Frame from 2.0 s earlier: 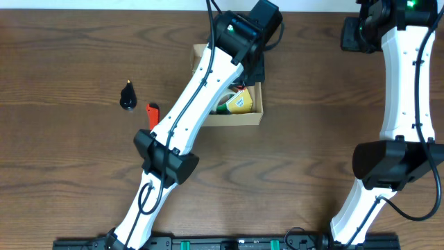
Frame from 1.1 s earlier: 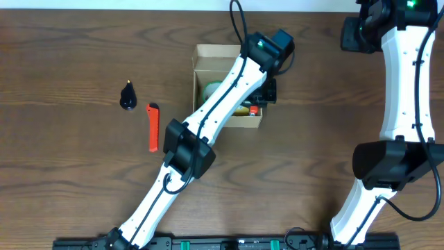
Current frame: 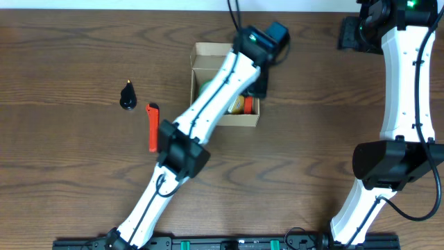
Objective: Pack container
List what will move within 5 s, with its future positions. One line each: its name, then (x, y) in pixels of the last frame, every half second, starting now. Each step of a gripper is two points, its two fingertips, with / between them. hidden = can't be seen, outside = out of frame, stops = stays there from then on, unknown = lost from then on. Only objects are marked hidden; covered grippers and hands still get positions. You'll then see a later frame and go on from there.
black teardrop correction tape: (128, 97) hidden (128, 97) (128, 97) (128, 97) (128, 97) (128, 97) (128, 97) (128, 97) (129, 97) (138, 79)
robot's left gripper: (228, 86)/(250, 90) (158, 39)/(185, 39) (108, 71)/(136, 70) (105, 102)/(131, 100) (110, 93)/(138, 93) (116, 98)/(143, 98) (115, 96)/(142, 96) (113, 98)/(138, 96) (121, 101)/(134, 100) (124, 102)/(135, 101) (130, 82)/(143, 83)
robot's right gripper: (338, 41)/(368, 45) (357, 40)/(397, 46) (371, 42)/(411, 51) (369, 41)/(409, 50) (366, 40)/(405, 49) (366, 42)/(404, 52) stops

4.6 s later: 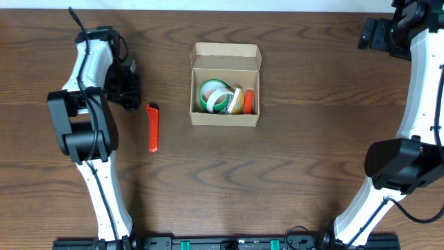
black teardrop correction tape: (130, 97) (139, 74) (158, 56) (209, 61) (230, 83) (242, 95) (249, 101) stops
robot's left gripper: (126, 102)/(138, 102) (130, 78)/(142, 78) (149, 50)/(165, 52) (207, 60)/(221, 64) (222, 83)/(235, 86) (244, 102)/(256, 105) (242, 100)/(261, 104) (213, 94)/(233, 99) (152, 59)/(175, 65) (123, 115)/(150, 118) (142, 121)/(167, 123)

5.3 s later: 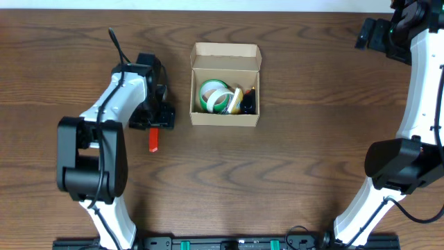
orange box cutter: (153, 127) (153, 127) (153, 127) (153, 128) (153, 128) (153, 107) (195, 98) (229, 108) (231, 108) (228, 104) (225, 102)
robot's left gripper: (146, 127)/(170, 128) (147, 127)/(169, 128) (145, 127)/(163, 127) (147, 130)/(158, 130) (149, 131)/(155, 131) (145, 106)/(150, 107) (187, 94)/(190, 98) (225, 104)/(225, 110) (229, 87)/(228, 92) (227, 94)/(227, 99) (222, 96)/(222, 103)

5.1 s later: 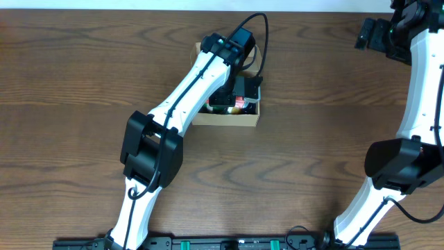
orange box cutter: (225, 102) (221, 106) (222, 104) (222, 104) (220, 104) (219, 104) (219, 110) hidden hidden hidden hidden
robot's left gripper: (222, 93)/(221, 106) (218, 83)/(220, 103) (225, 62)/(229, 84) (227, 66)/(232, 86) (226, 80)/(232, 99) (228, 69)/(236, 89) (225, 71)/(235, 91) (232, 78)/(243, 100) (213, 57)/(219, 62) (162, 44)/(163, 44) (163, 56)/(163, 56)
robot's right gripper: (359, 43)/(397, 55) (359, 43)/(397, 55) (359, 43)/(397, 55) (359, 44)/(396, 55) (359, 44)/(396, 55) (359, 44)/(396, 56) (359, 44)/(396, 56) (359, 44)/(396, 56) (348, 35)/(379, 46) (307, 40)/(307, 40) (286, 60)/(286, 60)

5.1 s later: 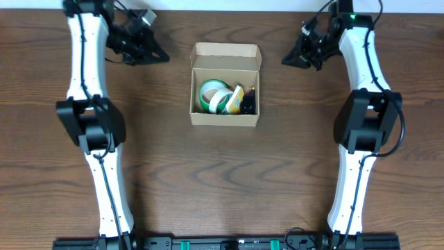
cardboard box with hinged lid: (225, 85) (225, 85) (225, 85) (225, 84) (225, 83) (225, 82) (225, 79) (225, 76) (226, 73) (226, 88) (225, 96)
robot's left gripper: (169, 61)/(169, 61) (175, 66)/(175, 66) (180, 68)/(181, 68) (188, 62)/(189, 60) (188, 64)/(189, 63) (188, 65)/(189, 63) (191, 58)/(191, 58) (193, 51)/(194, 51) (197, 37)/(198, 36) (186, 51)/(186, 51) (191, 61)/(192, 61)
robot's right gripper: (283, 62)/(283, 62) (270, 71)/(270, 71) (267, 70)/(267, 70) (267, 66)/(267, 66) (258, 76)/(258, 76) (250, 66)/(250, 66) (248, 62)/(248, 62) (248, 59)/(248, 59) (250, 47)/(250, 47) (250, 50)/(250, 50) (244, 72)/(244, 72)

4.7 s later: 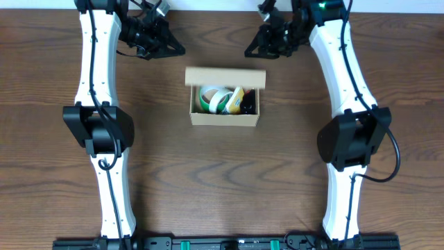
robot's left gripper: (183, 53)/(184, 53) (190, 63)/(191, 63) (151, 66)/(152, 66) (178, 93)/(179, 93) (186, 99)/(187, 99) (195, 104)/(196, 104) (197, 107)/(197, 107) (184, 100)/(185, 100) (135, 86)/(138, 87) (77, 80)/(104, 82) (64, 80)/(113, 84)
robot's right gripper: (246, 56)/(246, 56) (245, 74)/(245, 74) (251, 72)/(251, 72) (248, 73)/(248, 73) (248, 91)/(248, 91) (250, 101)/(250, 101) (248, 109)/(248, 109) (251, 86)/(251, 86) (297, 48)/(297, 48) (359, 16)/(359, 16) (336, 27)/(389, 24)

